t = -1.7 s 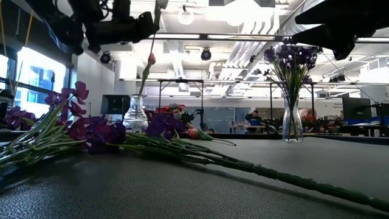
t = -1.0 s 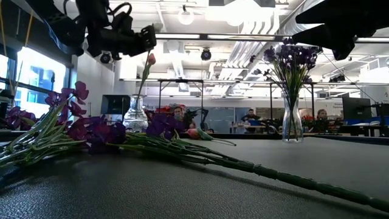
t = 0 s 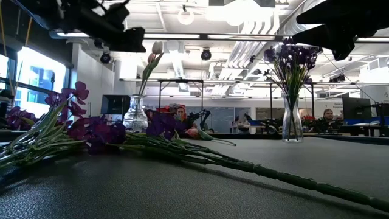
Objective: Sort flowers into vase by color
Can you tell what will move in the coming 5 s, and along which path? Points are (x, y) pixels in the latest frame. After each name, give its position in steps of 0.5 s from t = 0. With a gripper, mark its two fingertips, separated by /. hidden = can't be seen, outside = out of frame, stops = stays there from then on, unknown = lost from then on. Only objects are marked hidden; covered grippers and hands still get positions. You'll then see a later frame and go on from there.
dark purple flower bunch: (204, 155) (204, 155) (204, 155) (204, 155) (204, 155) (204, 155) (207, 154) (212, 148) (221, 120) (243, 71) (264, 23)
left gripper: (145, 51)/(144, 30) outside outside outside (100, 16)/(98, 5) outside (52, 21)/(50, 17) (71, 32)/(69, 24) (96, 44)/(94, 30) (113, 44)/(111, 30) (129, 45)/(129, 30)
right gripper: (296, 19)/(292, 40) (292, 19)/(286, 40) (287, 18)/(280, 40) (275, 21)/(268, 42) (231, 36)/(229, 56) (196, 74)/(206, 94) (179, 136)/(194, 140) (203, 158)/(209, 155) (242, 129)/(247, 128) (255, 77)/(261, 77) (268, 26)/(274, 26)

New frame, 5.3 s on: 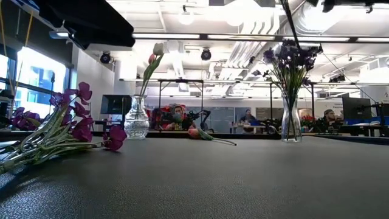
dark purple flower bunch: (288, 9) (293, 18) (287, 29) (277, 43) (274, 52) (273, 60) (273, 67) (274, 73) stops
left gripper: (134, 44)/(133, 29) (135, 44)/(134, 29) (137, 44)/(137, 31) (137, 44)/(137, 31) (137, 44)/(137, 31) (137, 44)/(137, 31) (137, 44)/(137, 31) (138, 44)/(137, 31) (138, 44)/(137, 30) (139, 44)/(139, 30) (142, 45)/(143, 31)
right gripper: (283, 0)/(288, 0) (288, 0)/(292, 2) (283, 23)/(286, 27) (273, 45)/(275, 49) (269, 56)/(271, 59) (266, 63)/(268, 67) (265, 64)/(268, 72) (263, 61)/(266, 71) (260, 43)/(265, 56) (262, 32)/(265, 45) (258, 46)/(263, 55)

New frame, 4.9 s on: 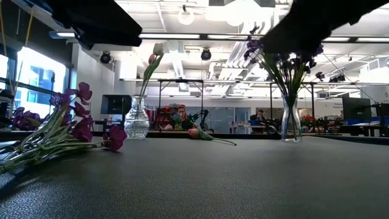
left gripper: (141, 44)/(142, 30) (147, 48)/(150, 37) (148, 49)/(151, 38) (142, 61)/(146, 54) (138, 68)/(142, 61) (135, 72)/(140, 65) (133, 72)/(138, 64) (131, 71)/(136, 62) stops
right gripper: (259, 41)/(264, 51) (255, 63)/(261, 72) (232, 87)/(243, 93) (213, 116)/(227, 117) (201, 117)/(217, 119) (192, 120)/(210, 122) (192, 128)/(210, 128) (194, 133)/(210, 132) (198, 130)/(212, 130) (204, 130)/(213, 130) (210, 130)/(215, 130)

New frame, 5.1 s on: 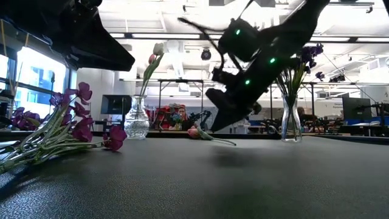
pink tulip: (207, 136) (207, 136) (208, 136) (211, 116) (215, 81) (243, 28) (275, 10) (283, 2) (277, 3) (276, 3) (272, 5)
left gripper: (130, 70)/(135, 60) (130, 70)/(135, 60) (130, 70)/(135, 60) (132, 72)/(136, 63) (148, 69)/(150, 58) (181, 26)/(177, 18) outside outside outside outside outside
right gripper: (211, 130)/(215, 130) (215, 136)/(221, 135) (219, 141)/(224, 139) (235, 123)/(239, 124) (250, 92)/(254, 95) (247, 30)/(249, 34) (254, 3)/(257, 6) (260, 0)/(263, 0) (258, 0)/(261, 0) (258, 0)/(261, 0) (255, 0)/(258, 0)

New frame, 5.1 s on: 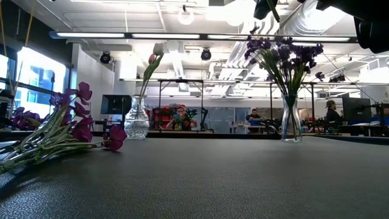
pink tulip: (272, 5) (272, 5) (272, 5) (218, 11) (165, 17) (134, 25) (137, 38) (148, 58) (151, 70) (154, 75) (154, 75)
left gripper: outside outside outside outside outside (141, 25)/(142, 22) (141, 44)/(143, 42) (147, 65)/(150, 63) (138, 71)/(145, 70) (127, 60)/(136, 59) (105, 49)/(109, 43)
right gripper: (254, 0)/(257, 0) (254, 0)/(257, 0) (254, 0)/(257, 0) (247, 11)/(251, 16) (240, 22)/(245, 32) (237, 32)/(242, 45) (240, 38)/(243, 52) (240, 35)/(243, 49) (239, 30)/(241, 45) (235, 22)/(242, 33) (144, 18)/(173, 40)

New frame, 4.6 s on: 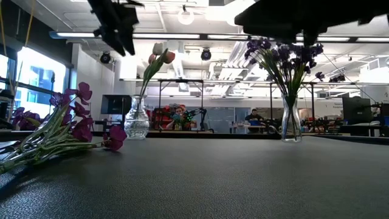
magenta flower bunch: (53, 133) (53, 133) (53, 133) (53, 134) (188, 128) (239, 128) (250, 132) (258, 136) (255, 128) (219, 9) (234, 3)
left gripper: (124, 56)/(134, 55) (100, 48)/(103, 40) outside outside (79, 40)/(76, 33) (106, 26)/(101, 14) (127, 45)/(125, 36) (145, 72)/(147, 69) (150, 85)/(153, 83) (193, 41)/(181, 26) (213, 0)/(204, 0)
right gripper: (234, 20)/(243, 30) (122, 17)/(156, 42) (33, 86)/(97, 101) (28, 151)/(77, 149) (200, 141)/(212, 138) (254, 141)/(260, 140) (255, 139)/(268, 140) (252, 136)/(272, 137) (258, 137)/(264, 137) (216, 11)/(222, 12) outside

